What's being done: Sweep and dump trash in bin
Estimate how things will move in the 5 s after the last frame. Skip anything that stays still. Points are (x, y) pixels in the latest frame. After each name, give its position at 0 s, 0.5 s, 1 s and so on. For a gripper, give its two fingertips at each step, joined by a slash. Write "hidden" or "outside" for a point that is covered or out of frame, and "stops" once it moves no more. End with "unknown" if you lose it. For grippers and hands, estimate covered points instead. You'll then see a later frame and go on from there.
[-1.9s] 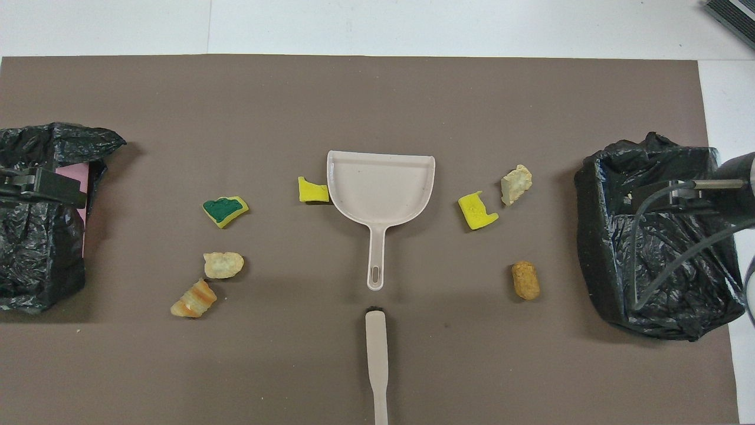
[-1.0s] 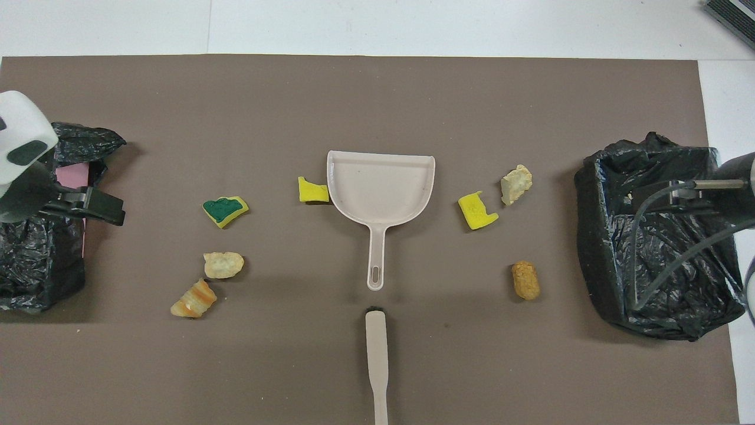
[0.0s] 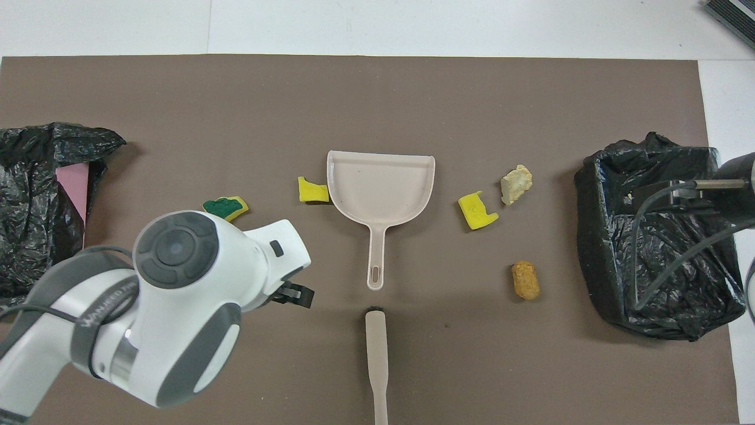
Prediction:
beige dustpan: (380, 201) (380, 201) (380, 201) (380, 201) (380, 201) (380, 201) (380, 201) (380, 201) (382, 198) (394, 183) (419, 164)
beige hand brush: (377, 378) (377, 378) (377, 378) (377, 378) (373, 377) (353, 371) (312, 354) (255, 344) (201, 339) (170, 347) (185, 317)
orange-striped bread piece: hidden (195, 300) (195, 300) (195, 300) (195, 300) (195, 300) (195, 300) hidden hidden (196, 299) (211, 291)
robot's left gripper: (296, 294)/(247, 281) (368, 351)/(320, 342) (398, 401)/(351, 393) (397, 409)/(354, 403) (382, 406)/(370, 406) (363, 394)/(351, 397) (330, 366)/(318, 370) (277, 346)/(266, 353) (218, 350)/(206, 359) (184, 360)/(171, 369) (200, 328)/(188, 334)
robot's right gripper: (705, 209)/(638, 206) (675, 195)/(610, 188) (545, 190)/(490, 178) (451, 208)/(403, 196) (407, 237)/(363, 231) (393, 250)/(354, 246) (391, 248)/(360, 245) (392, 244)/(364, 240) (386, 242)/(371, 240) (408, 220)/(393, 220) (452, 199)/(439, 206)

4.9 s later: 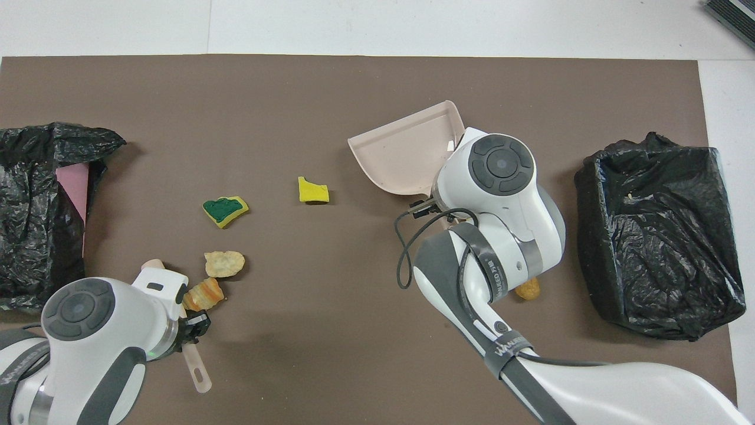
beige dustpan: (416, 161) (424, 178) (421, 197) (411, 208) stops
beige hand brush: (177, 326) (204, 286) (195, 268) (218, 266) (273, 268) (330, 261) (361, 265) (343, 295) (302, 326) (274, 341) (308, 301)
green and yellow sponge piece: (225, 210) (226, 208) (229, 201) (244, 198) (292, 198) (347, 200) (387, 201) (405, 200) stops
small yellow sponge piece: (313, 190) (313, 190) (313, 190) (313, 190) (329, 183) (356, 175) (379, 173) (388, 174) stops
rounded bread piece: (224, 263) (243, 249) (247, 247) (254, 247) (295, 244) (348, 242) (384, 235) (398, 230) stops
orange-striped bread piece: (202, 295) (237, 280) (242, 277) (250, 280) (270, 293) hidden hidden hidden hidden (291, 283) (326, 253)
robot's left gripper: (193, 336)/(181, 343) (225, 297)/(213, 301) (216, 283)/(203, 286) (217, 280)/(204, 283) (278, 284)/(266, 287) (339, 275)/(328, 277) (387, 274)/(375, 275) (359, 308)/(347, 313) (305, 346)/(294, 354) (291, 353)/(280, 361) (323, 311)/(312, 317)
robot's right gripper: (446, 200)/(432, 206) (473, 190)/(467, 203) (471, 186)/(471, 200) (453, 191)/(455, 206) stops

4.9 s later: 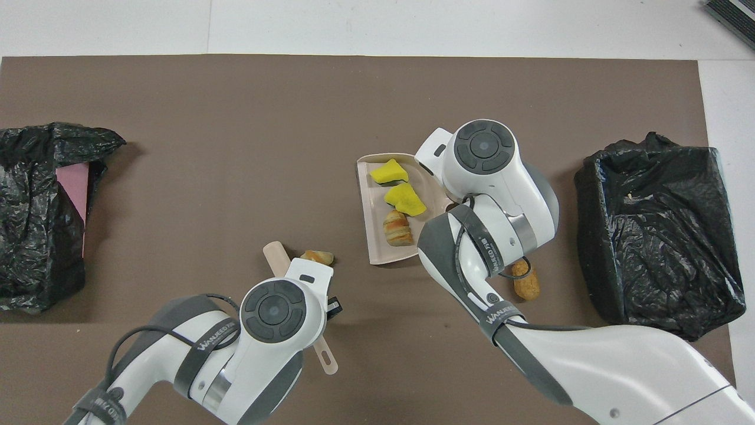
beige dustpan: (410, 205) (410, 205) (411, 205) (424, 196) (457, 184) (532, 182) (630, 203) (697, 241) (709, 250) (713, 249) (715, 243)
beige hand brush: (301, 307) (341, 274) (344, 276) (346, 307) (346, 349) (342, 355) stops
green and yellow sponge piece: (405, 198) (405, 198) (413, 191) (428, 180) (462, 169) (537, 167) (633, 185) (700, 217) (717, 226) stops
small yellow sponge piece: (388, 172) (388, 172) (392, 172) (406, 162) (440, 148) (515, 144) (610, 161) (672, 200) (683, 215) (682, 217) (675, 220)
rounded bread piece: (398, 229) (398, 229) (392, 221) (400, 209) (430, 196) (502, 195) (597, 216) (668, 254) (690, 266) (700, 266) (681, 270)
orange-striped bread piece: (316, 259) (366, 231) (403, 229) (430, 221) (460, 211) (534, 213) (631, 233) (706, 265) (731, 271) (740, 267) (733, 266)
robot's left gripper: (315, 320)/(304, 326) (349, 290)/(337, 291) (369, 283)/(357, 284) (338, 313)/(326, 314) (357, 374)/(345, 376) (354, 378)/(341, 381) (358, 337)/(317, 345) (306, 272)/(259, 275) (228, 227)/(178, 224) (149, 205)/(95, 201) (90, 194)/(32, 195)
robot's right gripper: (458, 188)/(460, 202) (458, 188)/(460, 202) (458, 188)/(460, 202) (465, 185)/(466, 199) (503, 172)/(503, 187) (597, 168)/(597, 184) (707, 191)/(709, 208) outside outside outside outside

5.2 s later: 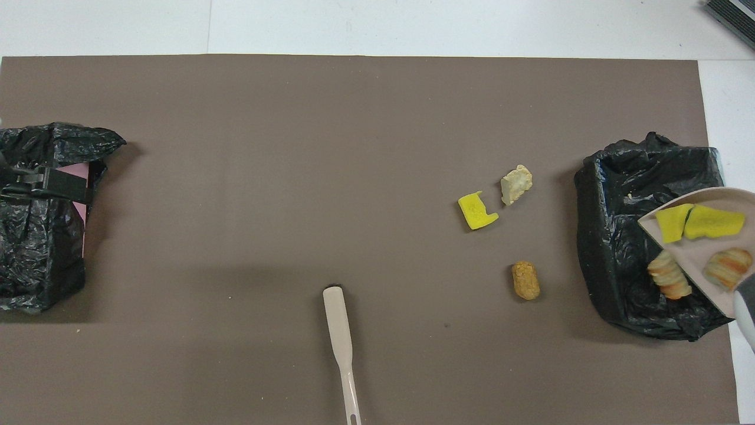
beige dustpan: (716, 242) (715, 239) (724, 235) (736, 231) (741, 225) (713, 211) (670, 191) (578, 151) (492, 130) (423, 136) (365, 158)
green and yellow sponge piece: (714, 222) (706, 221) (685, 237) (670, 245) (669, 230) hidden hidden hidden hidden (669, 230) (669, 230)
small yellow sponge piece: (672, 222) (663, 222) (640, 237) (634, 226) (634, 226) (634, 226) (634, 226) (634, 226) hidden (634, 226) (634, 226)
rounded bread piece: (669, 275) (639, 280) (637, 280) (637, 280) (637, 280) (637, 280) (637, 280) hidden (637, 280) stops
orange-striped bread piece: (729, 268) (668, 293) (667, 300) (667, 300) (667, 300) (667, 300) (667, 300) hidden (667, 300) stops
robot's right gripper: outside outside outside outside outside outside outside (638, 186)/(623, 202) (529, 178)/(511, 185) (444, 184)/(427, 186) (369, 200)/(354, 200)

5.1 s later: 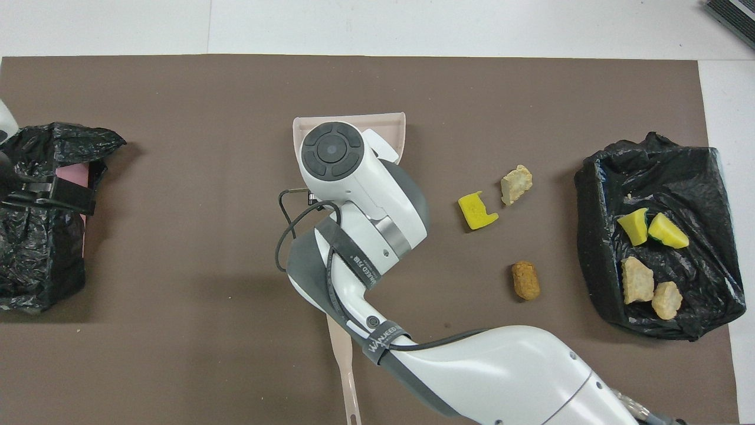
beige dustpan: (350, 163) (339, 175) (339, 177) (339, 177) (339, 177) (339, 177) (339, 177) (339, 176) (335, 169) (315, 156) (299, 167)
beige hand brush: (342, 355) (342, 355) (342, 355) (342, 355) (342, 355) (342, 355) (342, 355) (344, 355) (344, 354) (370, 336) (446, 317)
robot's left gripper: (86, 207)/(20, 204) (89, 204)/(24, 201) (95, 197)/(31, 194) (146, 192)/(87, 183) (226, 191)/(176, 176) (315, 207)/(271, 193) (353, 221)/(309, 213) (347, 221)/(318, 218) (336, 215)/(321, 214) (297, 196)/(283, 191) (242, 207)/(232, 195)
robot's right gripper: (359, 205)/(344, 205) (346, 212)/(331, 211) (355, 211)/(322, 211) (366, 235)/(328, 236) (369, 329)/(319, 334) (377, 369)/(330, 376) (374, 385)/(328, 393) (370, 392)/(335, 398) (358, 393)/(346, 396) (366, 378)/(353, 379) (443, 353)/(428, 352)

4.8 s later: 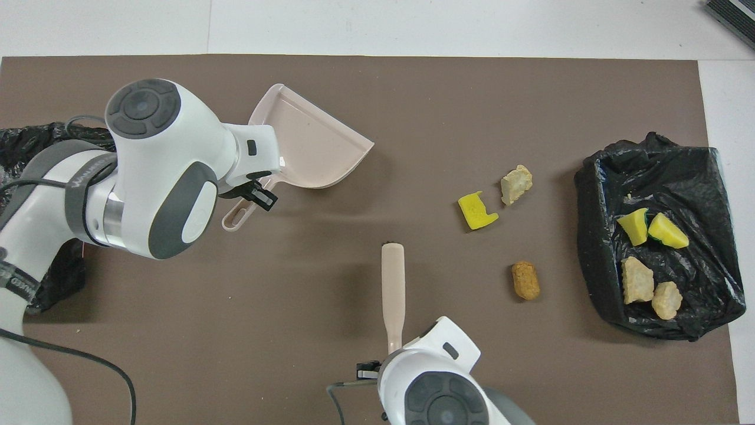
beige dustpan: (302, 150) (296, 187) (344, 223) (377, 249) (390, 261) (388, 260) stops
beige hand brush: (394, 322) (502, 311) (556, 327) (558, 328) (525, 305) (462, 294) (470, 269) (536, 220) (566, 203) (536, 218) (467, 248)
notched yellow sponge piece: (477, 211) (477, 211) (477, 211) (477, 211) (476, 211) (467, 212) (463, 214) (462, 214) (462, 214) (462, 214) (419, 257)
pale cream food chunk: (516, 184) (516, 184) (516, 184) (516, 184) (516, 184) (516, 184) (516, 184) (516, 184) (516, 184) (496, 197) (431, 228)
brown nugget: (525, 280) (525, 280) (525, 280) (525, 280) (509, 275) (437, 260) (393, 273) (389, 273) (389, 272) stops
robot's left gripper: (260, 197)/(248, 188) (231, 219)/(224, 205) (288, 254)/(282, 240) (327, 274)/(322, 260) (339, 285)/(334, 270) stops
robot's right gripper: (403, 365)/(389, 365) (502, 348)/(486, 345) (562, 366)/(547, 361) (563, 369)/(549, 364) (530, 335)/(517, 331) (464, 332)/(451, 331) (482, 308)/(469, 310) (560, 242)/(547, 247) (592, 230)/(579, 234) (566, 242)/(554, 246) (487, 277)/(476, 282)

